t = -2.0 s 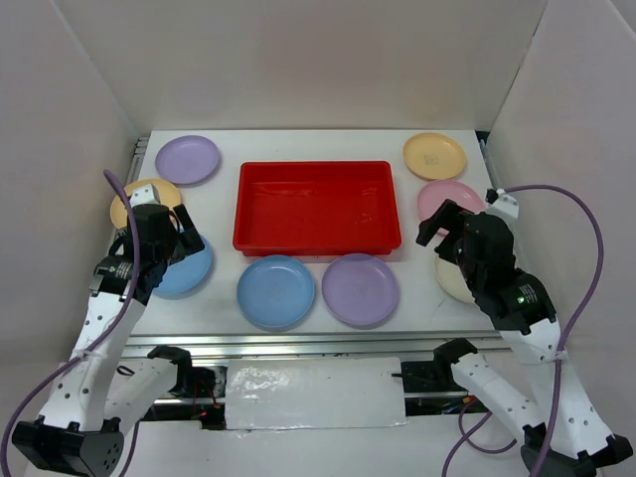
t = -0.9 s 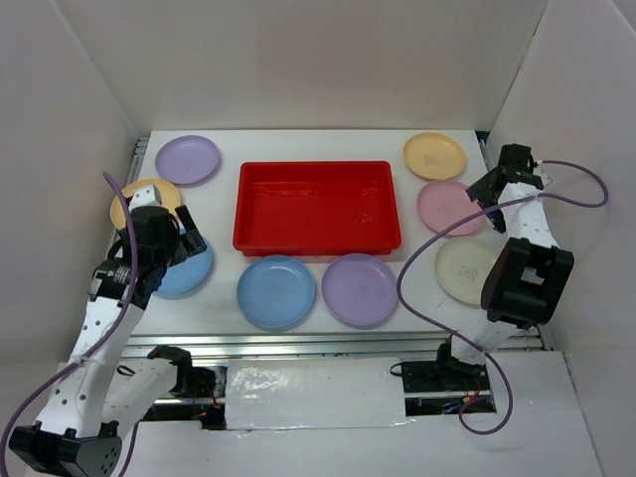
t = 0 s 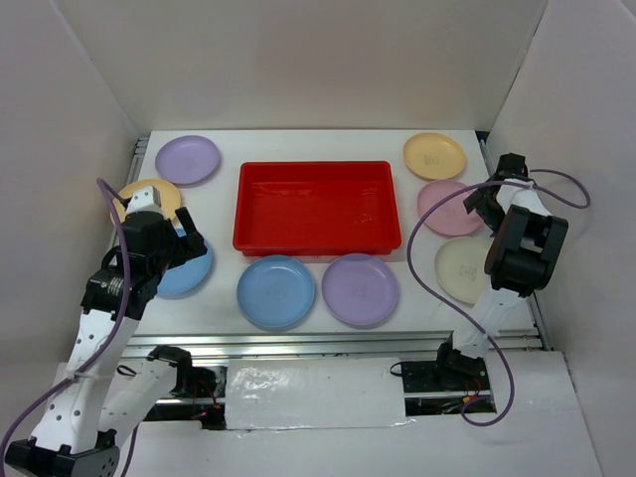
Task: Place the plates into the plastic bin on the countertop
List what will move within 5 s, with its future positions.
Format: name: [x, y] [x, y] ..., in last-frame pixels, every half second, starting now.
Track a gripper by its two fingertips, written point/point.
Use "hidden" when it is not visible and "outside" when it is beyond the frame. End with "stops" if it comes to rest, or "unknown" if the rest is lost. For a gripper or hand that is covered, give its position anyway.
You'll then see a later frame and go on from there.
pink plate: [451, 207] [451, 207] [449, 202] [448, 196] [435, 173] [343, 160] [308, 198] [313, 203] stops
robot's right gripper: [471, 215]/[493, 236] [471, 217]/[489, 233] [471, 219]/[485, 230] [476, 218]/[476, 218] [478, 188]/[478, 188] [357, 178]/[357, 178] [340, 197]/[345, 199] [379, 141]/[404, 159] [442, 171]/[457, 194] [442, 159]/[453, 180] [441, 173]/[441, 173]

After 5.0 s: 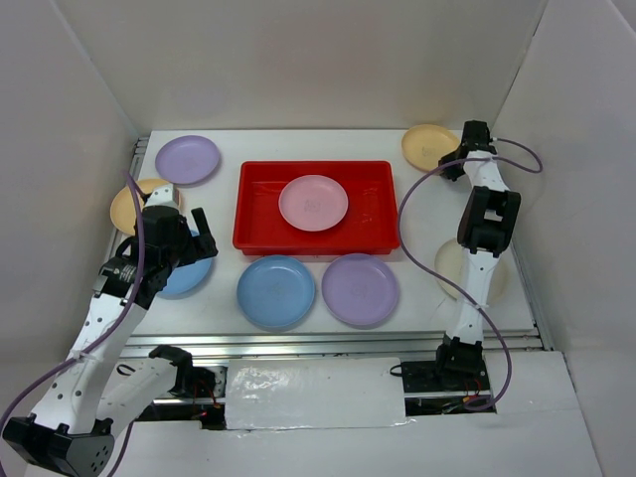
yellow plate: [432, 148] [426, 123] [338, 127] [321, 179] [314, 202] stops
blue plate: [176, 262] [176, 262] [176, 262] [176, 262] [176, 262] [178, 261] [189, 245] [187, 197] [298, 187] [309, 197] [313, 201]
robot's left gripper: [177, 248]/[213, 239] [177, 248]/[213, 239] [150, 255]/[184, 237] [144, 259]/[178, 240] [153, 280]/[177, 252] [172, 300]/[185, 271] [173, 284]/[173, 284] [167, 218]/[167, 218] [269, 189]/[269, 189] [266, 201]/[295, 193] [221, 206]/[257, 199]
robot's right gripper: [441, 171]/[442, 174] [443, 149]/[443, 149] [350, 173]/[350, 173] [340, 197]/[343, 198] [328, 184]/[356, 193] [320, 233]/[342, 233] [325, 235]/[346, 233] [332, 224]/[355, 224] [372, 220]/[398, 226] [389, 239]/[417, 249] [381, 292]/[407, 306]

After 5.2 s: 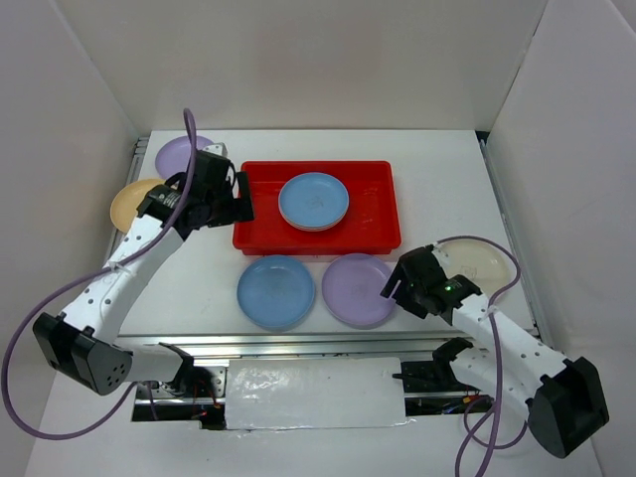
purple plate: [360, 289] [360, 289] [348, 258] [336, 222] [316, 170] [313, 199] stops
blue plate: [275, 291] [275, 291] [275, 291] [274, 291] [274, 291] [277, 291] [291, 285] [294, 247] [302, 183] [313, 197] [313, 197]
robot's left gripper: [214, 218]/[250, 213] [205, 220]/[242, 217] [197, 226]/[234, 221] [203, 272]/[237, 263] [221, 293]/[252, 284] [233, 299]/[260, 292] [253, 294]/[253, 294] [249, 244]/[249, 244] [266, 184]/[266, 184] [260, 195]/[290, 188] [222, 218]/[258, 215]
robot's right gripper: [382, 293]/[404, 306] [384, 308]/[391, 313] [394, 313]/[394, 313] [374, 236]/[374, 236] [353, 186]/[353, 186] [335, 183]/[356, 192] [357, 176]/[383, 186] [399, 168]/[424, 182] [414, 184]/[440, 202] [413, 192]/[440, 212] [430, 234]/[451, 260]

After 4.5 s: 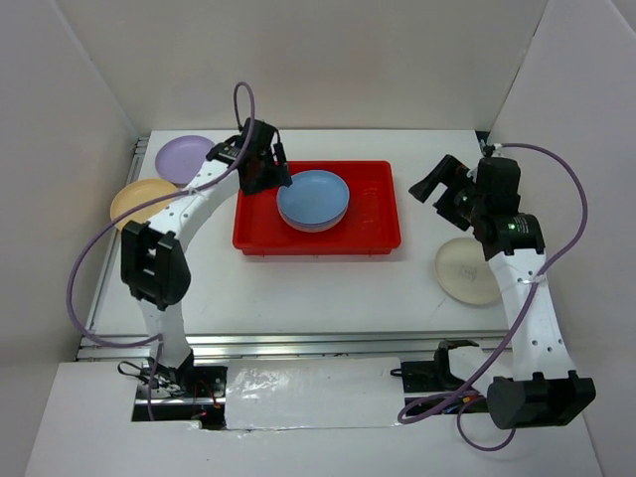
cream plate: [472, 270] [472, 270] [472, 270] [462, 274] [438, 223] [362, 168] [336, 182] [317, 189] [312, 195] stops
robot's left gripper: [261, 191]/[288, 184] [226, 211]/[262, 207] [219, 249]/[254, 251] [214, 245]/[249, 247] [201, 241]/[237, 239] [195, 240]/[231, 237] [195, 242]/[231, 239] [194, 242]/[230, 238] [175, 244]/[209, 230] [147, 246]/[158, 216] [143, 242]/[151, 216]
robot's right gripper: [413, 189]/[440, 208] [431, 233]/[453, 259] [428, 235]/[448, 259] [431, 250]/[431, 250] [424, 197]/[424, 197] [338, 149]/[338, 149] [308, 169]/[308, 169] [280, 175]/[295, 177] [283, 165]/[316, 167] [307, 267]/[322, 251] [318, 297]/[330, 280]

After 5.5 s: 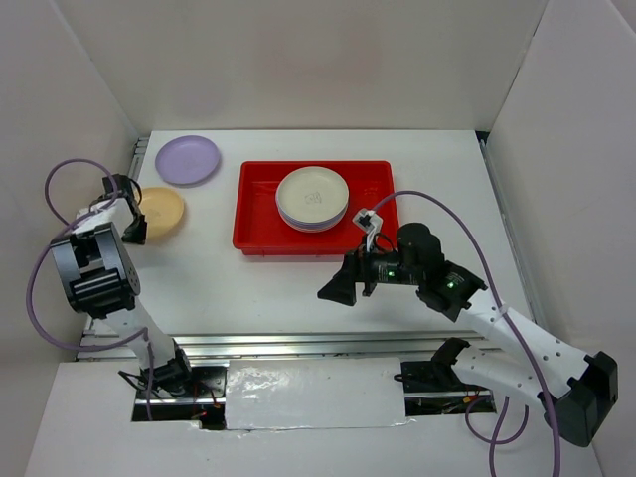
yellow plate: [150, 213] [189, 156] [319, 190] [311, 193] stops
purple plate: [188, 160] hidden [188, 160] [188, 160] [188, 160] [188, 160] [188, 160] [187, 154] [196, 106] [317, 175] [311, 191]
robot's left gripper: [140, 241]/[140, 241] [166, 186]/[166, 186] [287, 192]/[287, 192] [263, 198]/[290, 188] [181, 171]/[205, 149] [169, 203]/[179, 177] [165, 191]/[171, 171] [170, 189]/[170, 189] [191, 130]/[191, 130] [281, 185]/[281, 185] [258, 180]/[289, 167]
robot's right gripper: [318, 292]/[332, 277] [334, 261]/[355, 255] [362, 248]/[385, 252] [362, 251]/[385, 255] [359, 251]/[381, 255] [352, 268]/[372, 269] [348, 272]/[369, 271] [345, 271]/[367, 269] [357, 257]/[382, 260] [373, 259]/[399, 265] [391, 246]/[421, 253]

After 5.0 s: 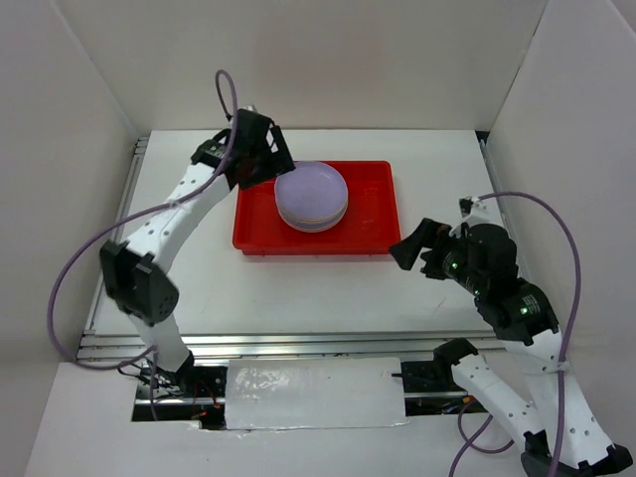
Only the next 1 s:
robot's left gripper: [258, 180]/[289, 167] [145, 231]/[182, 212] [116, 275]/[151, 252]
robot's right gripper: [391, 246]/[421, 253] [449, 229]/[487, 241] [481, 251]/[522, 261]

